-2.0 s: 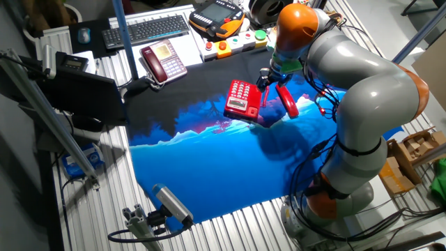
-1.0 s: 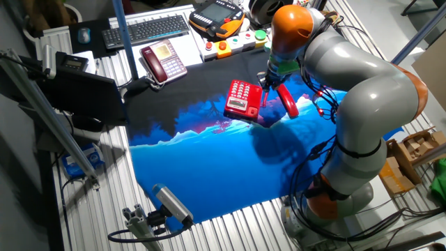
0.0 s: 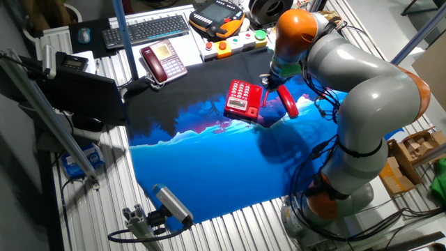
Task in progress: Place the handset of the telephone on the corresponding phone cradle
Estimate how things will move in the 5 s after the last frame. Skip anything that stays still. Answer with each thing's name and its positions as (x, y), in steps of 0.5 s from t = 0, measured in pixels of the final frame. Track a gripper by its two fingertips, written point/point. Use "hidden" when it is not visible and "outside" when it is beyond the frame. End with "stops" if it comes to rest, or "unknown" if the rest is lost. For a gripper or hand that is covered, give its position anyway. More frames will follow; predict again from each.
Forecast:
gripper: (270, 90)/(270, 90) (268, 88)/(268, 88) (272, 89)/(272, 89) (282, 89)/(282, 89) (286, 92)/(286, 92) (288, 93)/(288, 93) (288, 93)/(288, 93) (288, 94)/(288, 94) (288, 94)/(288, 94) (288, 94)/(290, 94) (286, 95)/(294, 93)

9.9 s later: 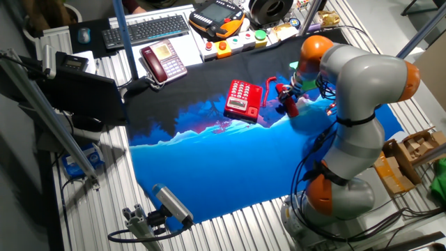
red telephone handset: (286, 100) (286, 100) (286, 100) (286, 100) (287, 100) (288, 100) (288, 99) (288, 96) (285, 95) (283, 94) (280, 92)
gripper: (280, 101)/(294, 96) (279, 101)/(294, 96) (279, 101)/(293, 97) (279, 101)/(293, 97) (281, 101)/(291, 98) (282, 101)/(290, 98) (283, 100)/(291, 97) (282, 96)/(291, 94) (280, 95)/(289, 93) (277, 93)/(287, 91) (274, 92)/(284, 92)

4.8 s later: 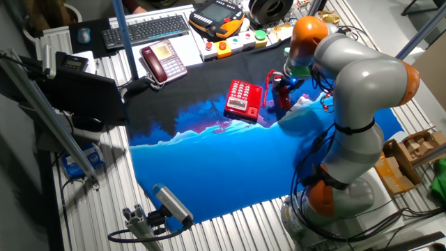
red telephone handset: (282, 93) (278, 91) (275, 90) (274, 90) (274, 90) (274, 91) (274, 90) (273, 90) (272, 90) (272, 89) (269, 89)
gripper: (276, 92)/(286, 92) (273, 91)/(283, 92) (270, 90)/(280, 91) (269, 90)/(279, 91) (268, 90)/(278, 91) (268, 91)/(278, 91) (267, 92)/(277, 92) stops

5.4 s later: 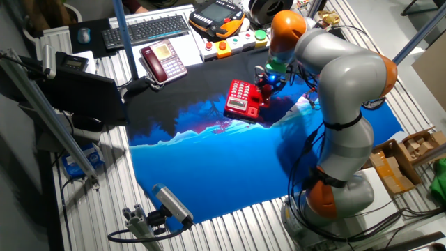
red telephone handset: (264, 89) (261, 92) (258, 92) (256, 94) (256, 96) stops
gripper: (259, 91)/(269, 94) (255, 93)/(265, 96) (252, 93)/(262, 95) (250, 94)/(260, 97) (251, 96)/(260, 98) stops

